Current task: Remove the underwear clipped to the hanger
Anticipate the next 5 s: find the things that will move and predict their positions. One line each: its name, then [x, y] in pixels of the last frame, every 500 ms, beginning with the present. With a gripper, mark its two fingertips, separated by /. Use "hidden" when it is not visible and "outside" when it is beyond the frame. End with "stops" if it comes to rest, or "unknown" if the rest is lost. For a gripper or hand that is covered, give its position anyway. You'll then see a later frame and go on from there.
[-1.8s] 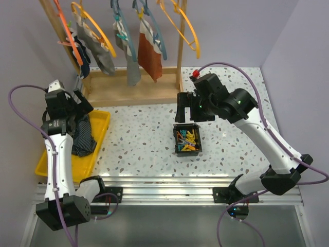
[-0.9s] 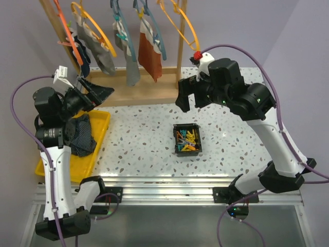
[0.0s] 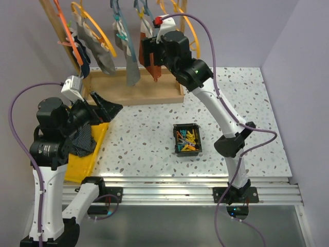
rust underwear with cream waistband: [150, 52] [151, 53] [153, 55] [158, 62] [164, 69] [180, 94] [200, 136] [189, 153] [176, 168] [166, 164] [152, 147]
blue-grey plastic hanger: [149, 24] [151, 23] [153, 22] [155, 24] [158, 26] [168, 54] [178, 103] [169, 125] [159, 146] [148, 143] [135, 126]
yellow clothespin: [141, 14] [142, 15] [143, 17] [144, 24] [144, 31] [150, 63] [157, 116] [149, 142] [139, 168] [136, 165] [134, 148]
blue clothespin: hidden hidden [156, 33] [161, 36] [166, 39] [180, 66] [197, 112] [191, 130] [183, 146] [170, 135] [150, 110]
robot's left gripper: [106, 107]/[121, 105] [106, 109]/[122, 107] [107, 109]/[123, 106] [108, 108]/[123, 105] [108, 106]/[123, 102] [111, 103]/[126, 100] [134, 100]/[143, 105] [140, 125]/[145, 142] [141, 140]/[144, 157] [147, 148]/[147, 149] [143, 129]/[144, 129]
robot's right gripper: [143, 53]/[162, 48] [151, 49]/[154, 48] [157, 37]/[161, 37] [160, 24]/[163, 24] [172, 36]/[175, 35] [190, 58]/[193, 57] [208, 105]/[210, 104] [199, 137]/[200, 136] [194, 135]/[195, 134] [187, 120]/[198, 117] [198, 106]/[216, 112]

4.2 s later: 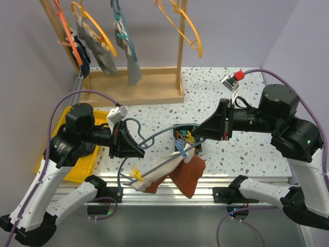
rust underwear with cream waistband: [174, 172] [160, 156] [146, 139] [126, 142] [130, 150] [134, 149] stops
blue-grey plastic hanger: [155, 151] [142, 135] [129, 119] [126, 129] [135, 138] [138, 137] stops
yellow clothespin: [137, 174] [135, 157] [133, 140] [134, 149] [143, 156] [146, 154] [144, 154] [142, 153] [143, 152] [145, 152] [145, 153]
blue clothespin: [181, 148] [161, 123] [140, 98] [136, 110] [146, 121] [150, 119] stops
robot's left gripper: [145, 153]/[145, 154] [150, 138]/[150, 139] [124, 121]/[125, 121] [126, 143]/[127, 143] [135, 138]/[136, 138] stops
robot's right gripper: [191, 132]/[192, 131] [192, 109]/[209, 112] [193, 110]/[211, 115] [170, 121]/[186, 124] [160, 127]/[176, 129] [143, 119]/[162, 119] [147, 117]/[166, 116] [169, 122]/[189, 121] [145, 139]/[160, 142] [137, 150]/[154, 152] [141, 154]/[152, 155]

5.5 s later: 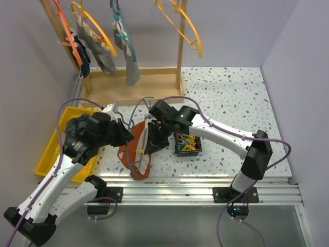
blue-grey plastic hanger: [136, 135] [136, 135] [136, 135] [137, 137] [137, 137] [137, 137] [136, 137] [135, 136] [135, 137] [138, 139] [146, 160]
yellow clothespin: [144, 151] [170, 144] [192, 139] [191, 137] stops
blue clothespin: [149, 117] [149, 118] [150, 119] [153, 121] [154, 122] [154, 122] [151, 120] [166, 118] [183, 134] [189, 144] [189, 144]
robot's left gripper: [132, 137]/[133, 137] [132, 137]/[133, 137] [132, 138]/[134, 138] [133, 139]/[134, 139] [134, 141]/[135, 141] [133, 141]/[134, 141] [133, 140]/[134, 140] [131, 139]/[132, 139] [132, 139]/[133, 139] [133, 140]/[134, 140] [141, 165]/[142, 165]
robot's right gripper: [147, 153]/[147, 153] [174, 138]/[175, 138] [189, 137]/[197, 139] [169, 122]/[183, 126] [147, 112]/[160, 118] [148, 117]/[162, 121] [151, 125]/[153, 126] [159, 122]/[160, 123] [185, 137]/[191, 138] [181, 132]/[194, 133] [182, 124]/[194, 118]

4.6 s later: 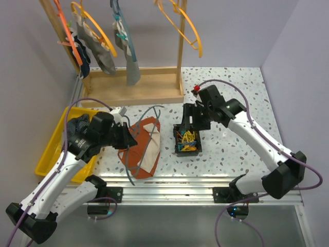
blue-grey plastic hanger: [140, 140] [148, 168] [147, 173] [147, 173] [153, 164] [163, 145] [188, 90] [178, 38] [162, 13] [160, 19] [163, 21]
robot's left gripper: [135, 143]/[137, 143] [140, 172]/[141, 172] [138, 176]/[139, 177] [139, 176]/[139, 177] [125, 160]/[139, 164] [105, 136]/[124, 133] [85, 137]/[104, 127] [94, 144]/[112, 135] [100, 148]/[116, 139] [99, 148]/[115, 139] [104, 144]/[121, 137]
robot's right gripper: [181, 129]/[193, 130] [181, 129]/[192, 121] [179, 150]/[182, 145] [179, 158]/[179, 158] [181, 156]/[181, 155] [187, 146]/[188, 145] [208, 107]/[210, 106] [194, 63]/[197, 62] [177, 29]/[180, 29] [170, 35]/[173, 34] [171, 51]/[192, 49]

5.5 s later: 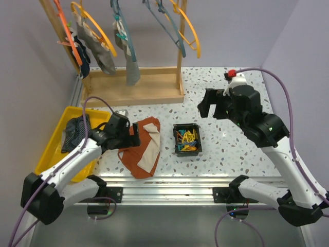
rust underwear with cream waistband: [140, 148] [144, 147] [140, 149] [117, 147] [87, 145] [78, 145] stops
robot's left gripper: [122, 145]/[140, 143] [132, 145]/[148, 146] [139, 143]/[140, 143] [92, 110]/[92, 110] [61, 126]/[61, 126] [74, 140]/[79, 136] [71, 131]/[86, 118] [98, 113]/[109, 103] [126, 112]/[129, 109] [134, 130]/[132, 126] [136, 133]/[134, 129]
robot's right gripper: [199, 105]/[219, 104] [202, 122]/[222, 121] [202, 123]/[221, 122] [194, 124]/[212, 123] [188, 119]/[205, 117] [187, 120]/[204, 117] [186, 110]/[204, 107] [163, 69]/[181, 64] [134, 75]/[154, 66] [125, 61]/[144, 57] [131, 51]/[134, 51]

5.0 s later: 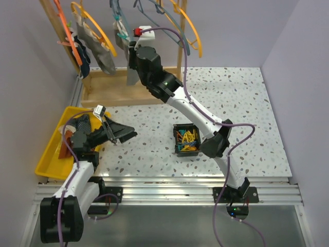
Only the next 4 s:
blue-grey plastic hanger: [164, 21] [167, 19] [171, 17] [169, 18] [167, 20] stops
grey underwear with cream waistband: [127, 53] [135, 52] [142, 52] [142, 57] [143, 57] [143, 52] [144, 52] [138, 50] [143, 53]
blue-grey plastic hanger: [122, 25] [128, 21] [134, 18] [138, 21] [139, 23] [139, 21] [140, 21] [137, 14] [141, 17]
teal clothespin: [122, 36] [128, 31] [135, 27] [138, 32] [140, 35] [137, 35] [140, 34] [139, 28] [143, 33]
teal clothespin: [117, 17] [120, 18] [123, 19] [127, 23] [130, 24] [135, 15] [134, 16] [128, 12] [130, 16]
robot's left gripper: [136, 133]/[134, 129] [137, 131]/[135, 128] [137, 128]/[135, 125] [137, 126]/[136, 122] [136, 126]/[136, 122] [136, 124]/[136, 120] [136, 125]/[136, 121] [134, 118]/[133, 114] [133, 115]/[133, 111]
robot's right gripper: [130, 51]/[135, 51] [134, 47]/[137, 47] [145, 34]/[149, 34] [147, 26]/[150, 26] [150, 46]/[153, 46] [140, 57]/[153, 54] [145, 47]/[148, 47] [143, 38]/[146, 38] [147, 30]/[149, 30]

